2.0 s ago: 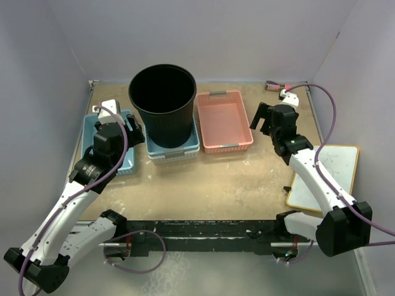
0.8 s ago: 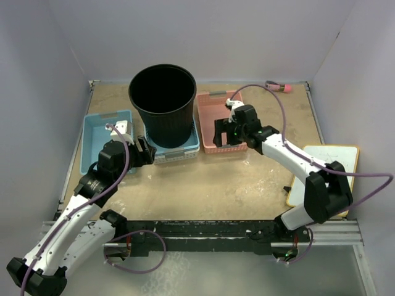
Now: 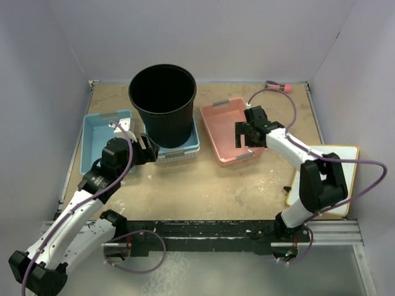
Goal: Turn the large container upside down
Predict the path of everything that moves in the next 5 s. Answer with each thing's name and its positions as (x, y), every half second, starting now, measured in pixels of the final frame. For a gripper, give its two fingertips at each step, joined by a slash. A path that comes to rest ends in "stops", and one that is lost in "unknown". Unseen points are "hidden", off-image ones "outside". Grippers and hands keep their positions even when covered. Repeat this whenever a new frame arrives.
pink perforated basket: (232, 131) (236, 134) (237, 134) (237, 134) (235, 128) (229, 120) (221, 121) (230, 127) (238, 128) (238, 133) (238, 133)
robot's left gripper: (142, 147)/(158, 146) (143, 146)/(160, 145) (151, 151)/(168, 151) (163, 159)/(179, 162) (162, 158)/(179, 160) stops
robot's right gripper: (238, 145)/(259, 144) (216, 142)/(233, 137) (218, 149)/(227, 145) (222, 150)/(223, 150) (218, 134)/(219, 134) (220, 125)/(221, 125) (222, 126)/(222, 126) (238, 125)/(238, 125) (257, 128)/(260, 134) (253, 124)/(264, 128) (209, 128)/(220, 128)

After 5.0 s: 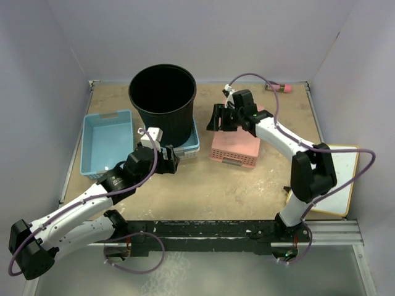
large black bucket: (164, 106) (164, 106) (164, 106) (164, 106) (164, 106) (164, 106) (164, 106) (165, 106) (171, 105) (174, 103) (174, 102)
pink perforated basket: (238, 133) (252, 133) (271, 127) (276, 122) (279, 119) stops
robot's left gripper: (161, 156)/(179, 158) (161, 155)/(178, 157) (160, 155)/(178, 157) (161, 155)/(179, 158) (152, 148)/(172, 149) (132, 128)/(157, 125) (122, 96)/(147, 87) (131, 106)/(146, 100) (138, 98)/(140, 97) (136, 88)/(137, 87) (138, 89)/(139, 88)
robot's right gripper: (208, 128)/(219, 128) (212, 134)/(224, 134) (227, 128)/(240, 128) (239, 144)/(252, 144) (244, 117)/(258, 119) (233, 127)/(246, 128) (230, 130)/(244, 131) (231, 130)/(244, 130) (231, 130)/(244, 130) (232, 119)/(246, 118) (188, 127)/(197, 106)

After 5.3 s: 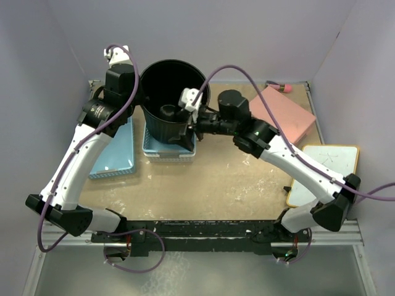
large black bucket: (174, 102) (175, 104) (177, 107) (194, 98) (223, 99) (258, 107) (265, 111) (243, 120) (208, 133) (193, 146) (194, 151)
light blue perforated basket: (170, 127) (169, 127) (167, 127) (171, 127) (172, 126) (172, 126) (170, 116) (168, 104) (165, 99) (162, 99) (161, 100)
white perforated basket: (170, 131) (169, 131) (167, 131) (171, 131) (172, 131) (172, 131) (170, 121) (168, 109) (165, 105) (162, 105) (162, 105)
robot's left gripper: (138, 89)/(140, 89) (139, 90)/(141, 90) (143, 90)/(146, 89) (125, 80)/(145, 76) (138, 89)/(158, 87) (175, 149)/(190, 155) (178, 154)/(192, 157) (151, 134)/(166, 131) (138, 129)/(152, 123) (138, 123)/(153, 116) (143, 135)/(157, 128)
robot's right gripper: (169, 139)/(176, 115) (162, 137)/(168, 120) (164, 131)/(165, 130) (176, 120)/(177, 119) (216, 103)/(216, 103) (244, 109)/(245, 109) (245, 109)/(245, 109) (231, 117)/(232, 117) (213, 122)/(213, 122) (206, 134)/(206, 134) (211, 137)/(223, 138)

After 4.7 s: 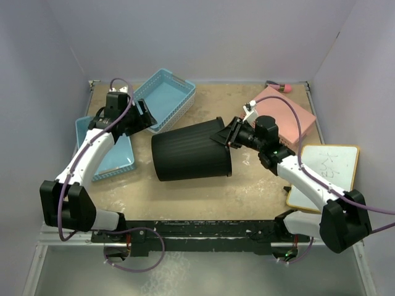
large black bucket: (192, 151) (195, 151) (197, 152) (200, 151) (203, 144) (207, 127) (218, 120) (222, 117) (222, 110) (220, 106) (215, 90)
robot's left gripper: (141, 128)/(156, 122) (144, 138)/(158, 131) (152, 144)/(164, 135) (159, 142)/(169, 133) (164, 131)/(172, 121) (179, 103)/(186, 94) (205, 101)/(211, 93) (202, 97)/(210, 90) (185, 96)/(198, 91) (137, 110)/(153, 102) (131, 121)/(148, 114)
robot's right gripper: (211, 136)/(214, 137) (215, 135)/(229, 136) (223, 136)/(235, 135) (229, 134)/(232, 134) (233, 131)/(236, 131) (243, 128)/(246, 129) (240, 156)/(242, 158) (233, 157)/(237, 160) (231, 153)/(240, 158) (206, 152)/(216, 152) (198, 108)/(208, 112)

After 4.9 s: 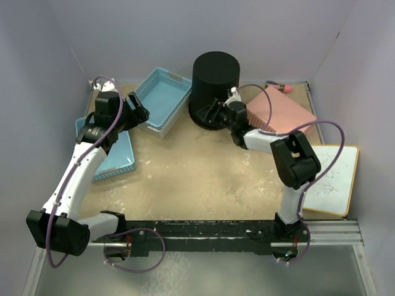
large black bucket: (215, 91) (215, 85) stops
light blue perforated basket: (160, 101) (160, 99) (160, 99) (158, 99) (156, 99) (147, 100) (143, 75) (177, 110) (210, 144) (221, 151) (231, 159)
white perforated basket: (161, 105) (161, 104) (160, 104) (159, 104) (158, 104) (150, 107) (160, 110) stops
robot's left gripper: (131, 120)/(148, 112) (140, 121)/(157, 115) (153, 111)/(169, 110) (166, 117)/(172, 118) (166, 113)/(172, 114) (166, 107)/(167, 107) (157, 79)/(159, 79) (168, 113)/(169, 113) (204, 146)/(204, 146) (219, 143)/(219, 142) (217, 149)/(217, 148)
robot's right gripper: (198, 112)/(208, 116) (209, 102)/(222, 107) (219, 109)/(233, 114) (236, 134)/(251, 137) (237, 139)/(252, 142) (236, 139)/(252, 142) (236, 139)/(251, 142) (247, 132)/(267, 137) (258, 120)/(281, 127) (273, 110)/(297, 119) (272, 111)/(296, 119)

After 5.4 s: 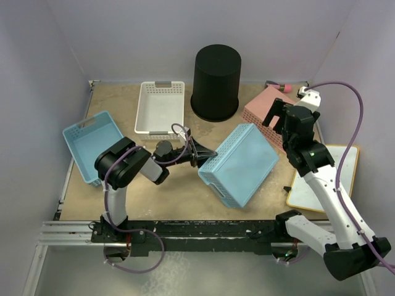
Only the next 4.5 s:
light blue perforated basket: (239, 165) (245, 173) (245, 174) (249, 176) (253, 178) stops
white perforated basket: (160, 110) (160, 110) (160, 110) (160, 110) (160, 110) (166, 115) (175, 123) (183, 130) (190, 135) (188, 138)
robot's left gripper: (217, 158)/(217, 154) (206, 155)/(218, 153) (157, 132)/(172, 129) (148, 133)/(164, 130) (164, 115)/(179, 114) (181, 121)/(183, 121) (179, 105)/(180, 105) (187, 130)/(187, 129) (187, 134)/(186, 134) (177, 141)/(177, 138)
robot's right gripper: (270, 112)/(295, 120) (260, 117)/(284, 123) (217, 137)/(237, 134) (208, 161)/(227, 156) (213, 147)/(233, 143) (217, 147)/(238, 144) (217, 146)/(238, 143) (221, 139)/(243, 137) stops

